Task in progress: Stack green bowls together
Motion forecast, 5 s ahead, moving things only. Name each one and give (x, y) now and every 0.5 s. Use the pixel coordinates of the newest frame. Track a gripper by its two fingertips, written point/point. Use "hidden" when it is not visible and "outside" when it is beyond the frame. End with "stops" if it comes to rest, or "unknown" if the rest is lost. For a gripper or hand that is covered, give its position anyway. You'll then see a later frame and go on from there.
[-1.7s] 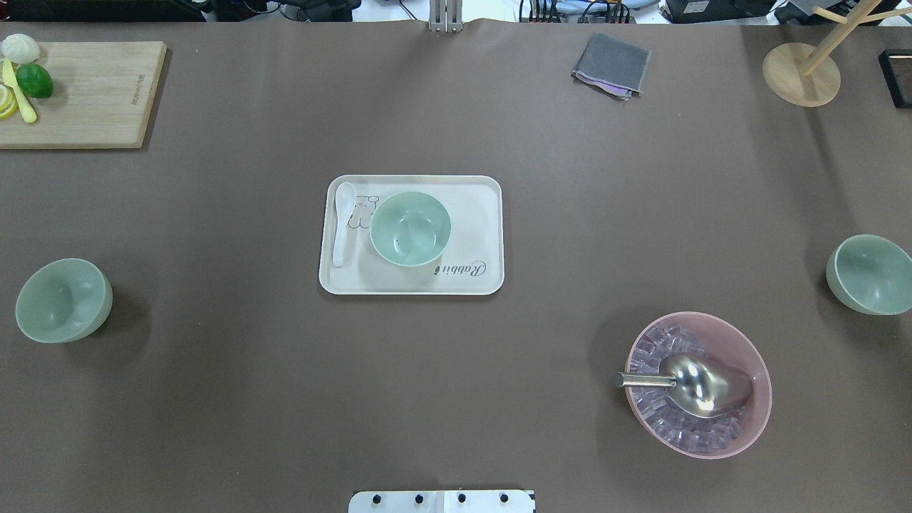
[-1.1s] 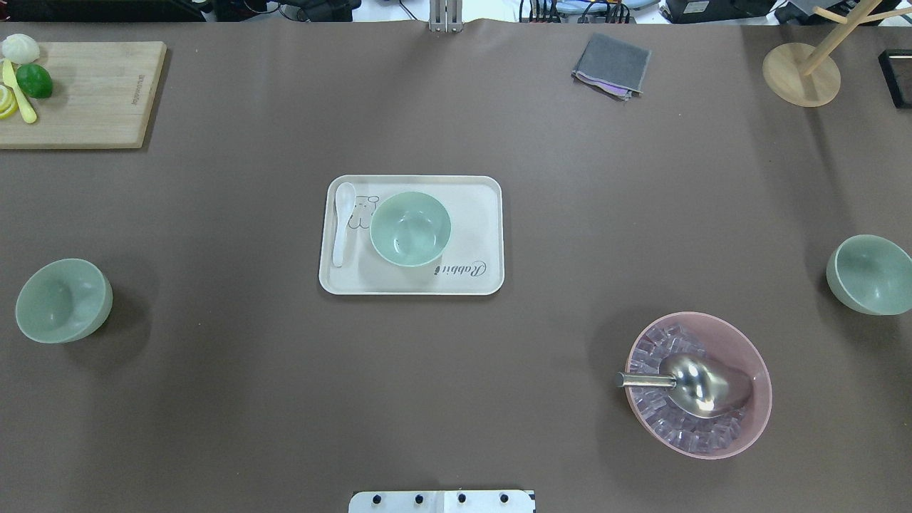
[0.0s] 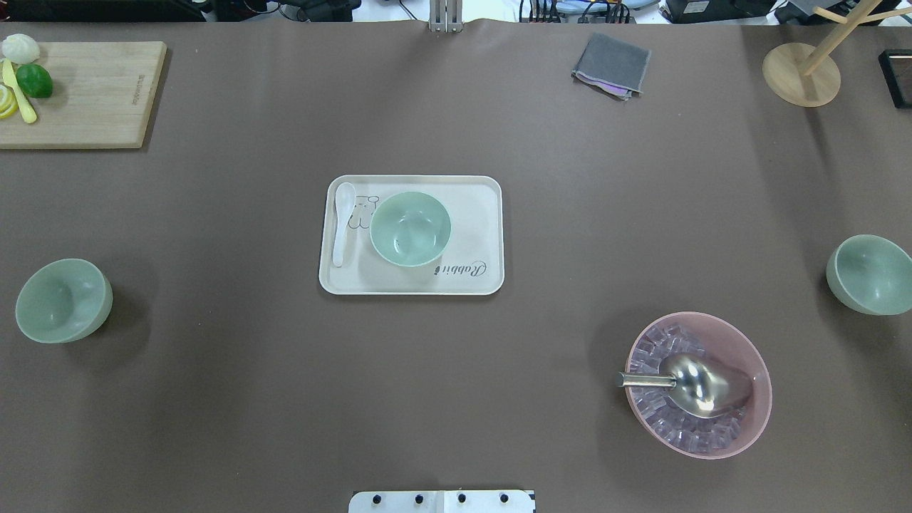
green bowl: (871, 275) (871, 275) (871, 275) (871, 275) (871, 275) (861, 269) (793, 224) (725, 179) (623, 183) (523, 195) (476, 204)
robot's left gripper: outside outside outside outside outside outside outside outside outside/(13, 240) (2, 264)/(47, 271) (32, 285)/(56, 290)
robot's right gripper: outside outside outside (885, 234)/outside (877, 251)/outside (889, 265)/(903, 262) (876, 248)/(878, 248) (768, 185)/(770, 185) (648, 184)/(651, 184) (563, 210)/(565, 211) (510, 224)/(513, 225)

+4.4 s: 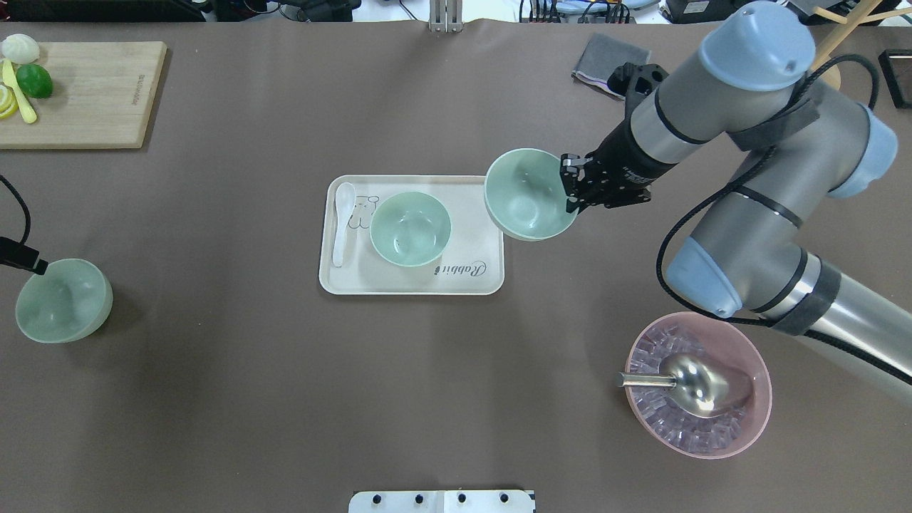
green bowl: (530, 194) (482, 202) (435, 211) (416, 204) (409, 215) (412, 225) stops
green bowl: (64, 301) (72, 298) (80, 295) (90, 289) (145, 250) (245, 213) (360, 211) (398, 215) (405, 221) stops
robot's left gripper: outside/(43, 267) (27, 283)/(58, 289) (49, 288)/(51, 288) (56, 283)/(59, 283) (93, 260)/(96, 260) (211, 184)/(213, 184) (325, 206)/(328, 206) (378, 226)/(382, 225) (316, 200)/(365, 189) (157, 174)/(207, 170) outside
robot's right gripper: (574, 206)/(577, 207) (515, 223)/(518, 224) (479, 225)/(482, 225) (459, 218)/(462, 219) (439, 218)/(457, 226) (479, 175)/(529, 202) (632, 148)/(682, 169) (697, 150)/(747, 168) (723, 146)/(772, 164) (824, 161)/(874, 170) outside

